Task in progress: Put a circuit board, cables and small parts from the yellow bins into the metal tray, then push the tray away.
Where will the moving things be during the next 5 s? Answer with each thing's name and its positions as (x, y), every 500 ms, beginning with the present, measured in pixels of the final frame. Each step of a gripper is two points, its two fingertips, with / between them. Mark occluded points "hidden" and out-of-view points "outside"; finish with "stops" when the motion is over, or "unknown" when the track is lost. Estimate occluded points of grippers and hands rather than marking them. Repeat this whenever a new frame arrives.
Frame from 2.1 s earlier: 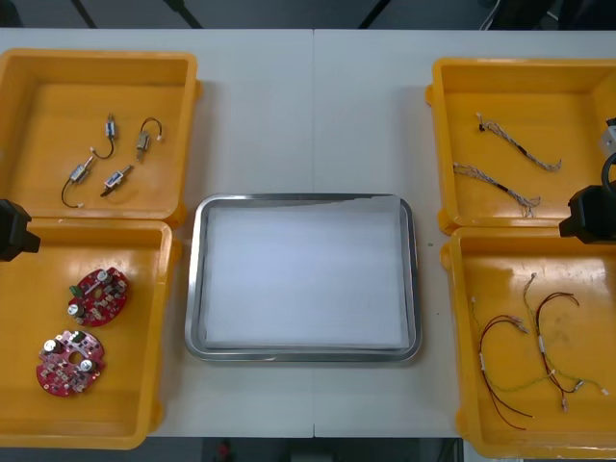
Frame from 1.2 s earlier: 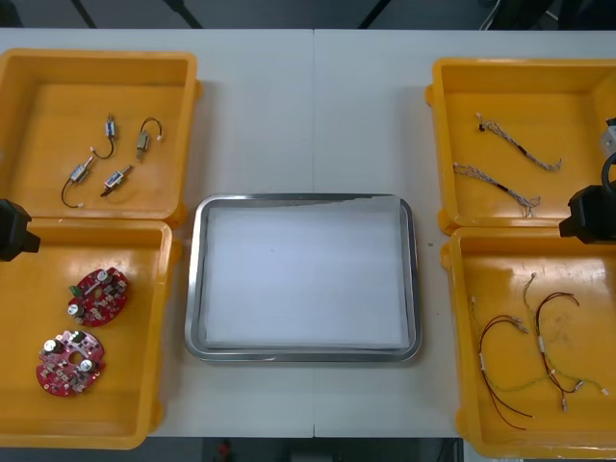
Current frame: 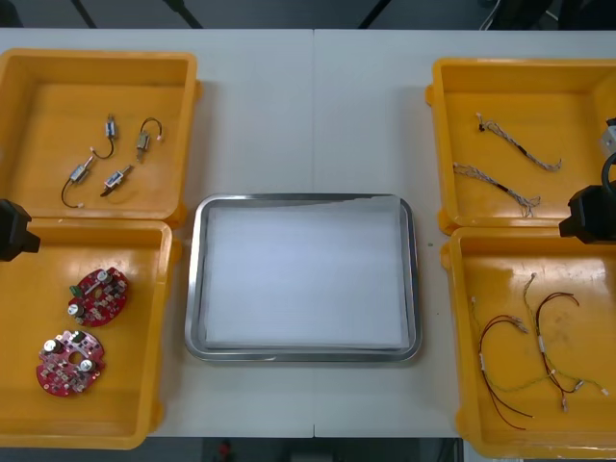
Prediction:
robot's left gripper: (36, 246)/outside (36, 246)/outside (36, 246)/outside (36, 247)/outside (42, 247)/(6, 249) (33, 258)/outside (2, 279)/outside (7, 309)/outside (31, 333)/(3, 320) (51, 342)/(25, 328) (53, 345)/(25, 335)
robot's right gripper: (561, 231)/(597, 232) (561, 231)/(597, 232) (561, 231)/(597, 232) (557, 251)/(593, 252) (556, 277)/(591, 275) (553, 308)/(585, 303) (557, 336)/(588, 332) (537, 342)/(567, 335) (530, 353)/(560, 346) (537, 353)/(543, 351) (544, 353)/(545, 353)

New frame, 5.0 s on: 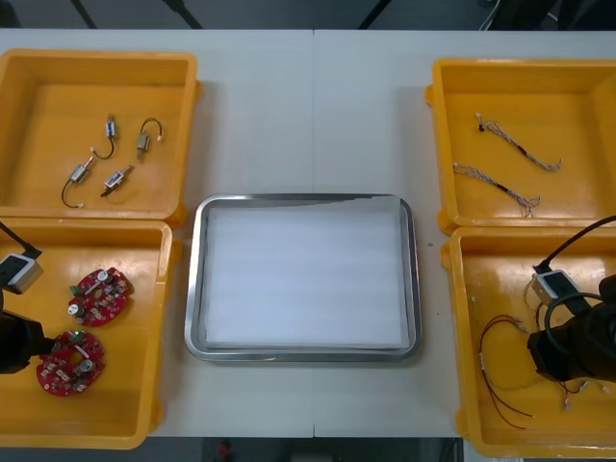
round red circuit board: (70, 363) (70, 363) (70, 363) (70, 363) (69, 360) (64, 358) (52, 354) (44, 329) (42, 277) (56, 233) (130, 226)
red, black and yellow cable: (556, 344) (577, 333) (581, 292) (576, 263) (547, 254) (535, 252) stops
robot's left gripper: (53, 345)/(25, 335) (56, 342)/(28, 332) (67, 341)/(38, 334) (65, 346)/(37, 338) (62, 349)/(41, 342) (55, 347)/(46, 344) (35, 344)/(26, 341) (20, 318)/(10, 316) outside (41, 224)/(29, 224) (117, 220)/(106, 222)
robot's right gripper: (544, 353)/(545, 353) (579, 338)/(580, 338) (586, 299)/(587, 299) (581, 272)/(581, 271) (544, 261)/(545, 261) stops

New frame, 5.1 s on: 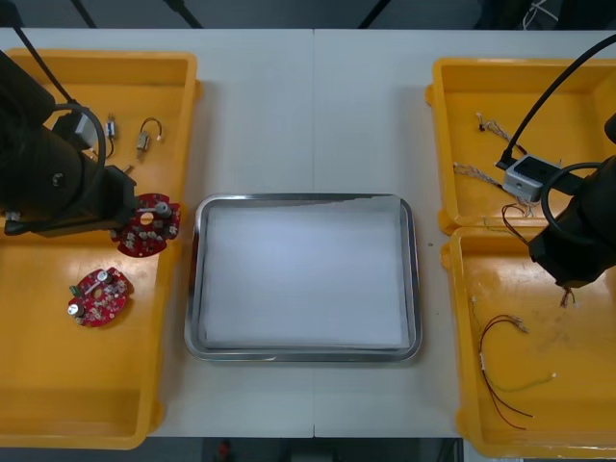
round red circuit board: (145, 224) (196, 250) (228, 281) (238, 296) (236, 305) (235, 310) stops
red, black and yellow cable: (535, 252) (535, 252) (535, 252) (535, 252) (535, 252) (535, 252) (535, 252) (528, 254) (493, 257) (430, 261) (359, 289)
robot's left gripper: (125, 223)/(114, 225) (176, 251)/(165, 254) (218, 282)/(207, 284) (218, 291)/(208, 292) (220, 305)/(210, 306) (229, 306)/(201, 308) (239, 309)/(205, 310) (187, 274)/(149, 276) (119, 231)/(78, 233) (74, 190)/(35, 196) (68, 168)/(33, 166)
robot's right gripper: (540, 262)/(541, 262) (541, 262)/(541, 262) (541, 262)/(541, 261) (541, 262)/(541, 261) (541, 262)/(541, 261) (541, 262)/(541, 261) (541, 262)/(541, 261) (540, 264)/(541, 264) (505, 265)/(506, 264) (443, 271)/(443, 270) (363, 292)/(363, 291)

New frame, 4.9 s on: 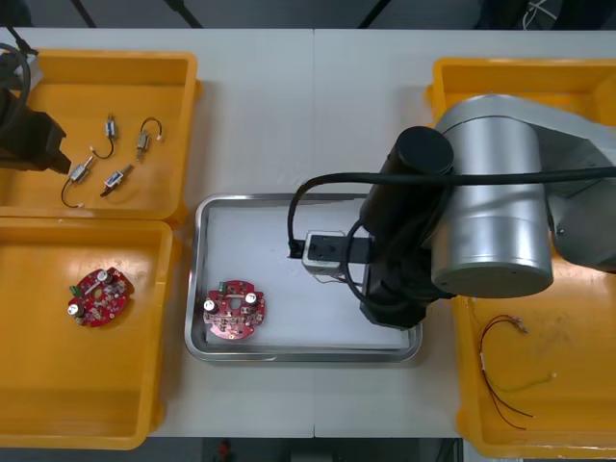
red, black and yellow cable: (362, 283) (348, 314) (339, 311) stops
small silver solenoid with black wire: (77, 179) (77, 179) (77, 179) (77, 179) (77, 179) (77, 179) (77, 179) (77, 179) (77, 179) (77, 177) (72, 164)
robot's left gripper: (67, 171)/(32, 168) (49, 164)/(18, 156) (64, 140)/(34, 130) (80, 155)/(54, 143) (94, 176)/(73, 159) (99, 186)/(78, 171) (101, 189)/(79, 176) (105, 184)/(83, 170) (98, 184)/(81, 174) (92, 182)/(85, 178) (88, 162)/(82, 159)
robot's right gripper: (376, 290)/(376, 289) (360, 312)/(360, 311) (357, 317)/(357, 313) (356, 331)/(352, 298) (365, 290)/(374, 258) (422, 238)/(450, 217) (481, 200)/(516, 191) (517, 180)/(554, 180) (530, 165)/(566, 169) (556, 143)/(589, 139) (543, 134)/(569, 122)

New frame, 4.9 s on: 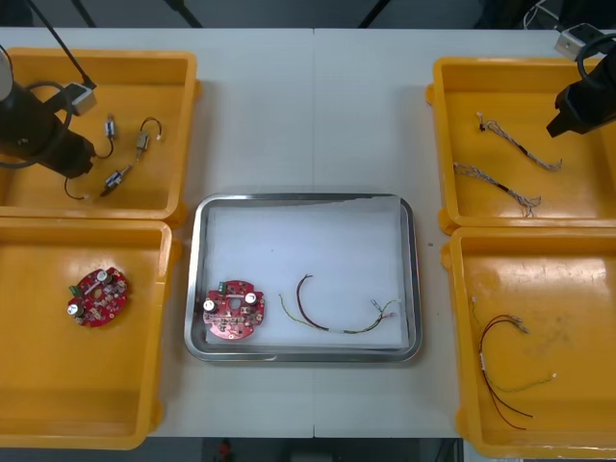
small silver solenoid with black wire: (77, 170) (51, 142) (44, 127) (95, 125) (139, 160) (184, 196) (222, 219) (232, 238) (231, 245) stops
grey twisted wire bundle: (517, 144) (517, 144) (517, 144) (517, 144) (515, 143) (513, 141) (524, 133) (539, 115) (540, 116) (530, 124) (518, 133)
robot's left gripper: (92, 171)/(86, 167) (67, 141)/(59, 139) (56, 131)/(48, 129) (104, 127)/(94, 126) (146, 153)/(136, 155) (191, 191)/(181, 192) (229, 222)/(219, 223) (240, 238)/(231, 239) (237, 242)/(229, 243) (241, 243)/(223, 245) (257, 255)/(226, 255)
robot's right gripper: (548, 135)/(574, 124) (523, 143)/(543, 126) (518, 160)/(535, 142) (513, 163)/(529, 144) (515, 161)/(524, 150) (519, 156)/(520, 156) (529, 141)/(529, 141) (549, 121)/(549, 120) (550, 123)/(551, 122) (540, 132)/(540, 132) (530, 139)/(530, 139)

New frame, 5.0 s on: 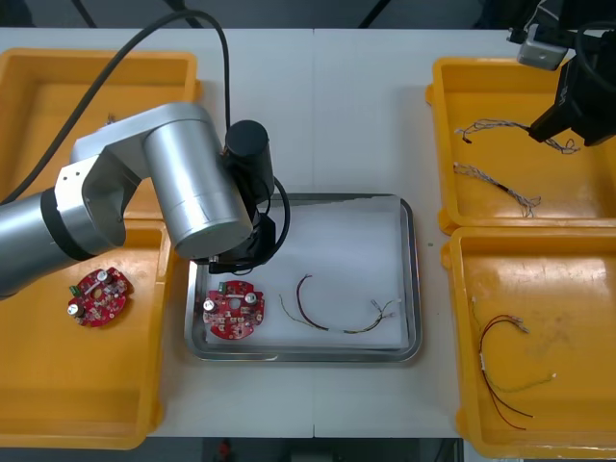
grey twisted wire bundle: (518, 133) (463, 166) (407, 199) (361, 237) (347, 241) (341, 241) stops
robot's left gripper: (257, 255)/(226, 255) (219, 206)/(182, 212) (161, 147)/(124, 153) (124, 114)/(91, 122) (116, 107)/(85, 113) (104, 109)/(74, 116) (121, 117)/(94, 123) (127, 126)/(100, 131) (133, 127)/(106, 133) (124, 131)/(114, 133) (123, 130)/(114, 132)
robot's right gripper: (530, 139)/(530, 139) (485, 145)/(486, 145) (407, 195)/(407, 194) (367, 236)/(367, 235) (349, 237)/(349, 237) (350, 249)/(349, 227) (357, 261)/(355, 233) (378, 226)/(390, 201) (450, 222)/(476, 206) (517, 223)/(550, 218) (560, 244)/(596, 245)

